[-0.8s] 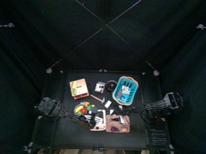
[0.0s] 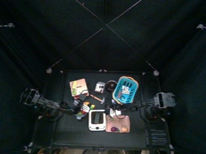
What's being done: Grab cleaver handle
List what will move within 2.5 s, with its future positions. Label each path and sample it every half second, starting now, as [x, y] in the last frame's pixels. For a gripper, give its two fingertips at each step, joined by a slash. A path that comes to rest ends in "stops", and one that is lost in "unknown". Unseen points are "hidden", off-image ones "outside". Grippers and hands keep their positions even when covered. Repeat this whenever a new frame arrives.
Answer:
robot's left gripper: [87, 100]/[92, 104] [85, 96]/[89, 101] [84, 92]/[88, 97] [84, 95]/[87, 101] [84, 97]/[87, 103] [84, 98]/[87, 104]
robot's right gripper: [102, 113]/[103, 107] [105, 113]/[106, 107] [108, 112]/[110, 107] [107, 113]/[108, 108] [107, 113]/[108, 108] [108, 112]/[109, 108]

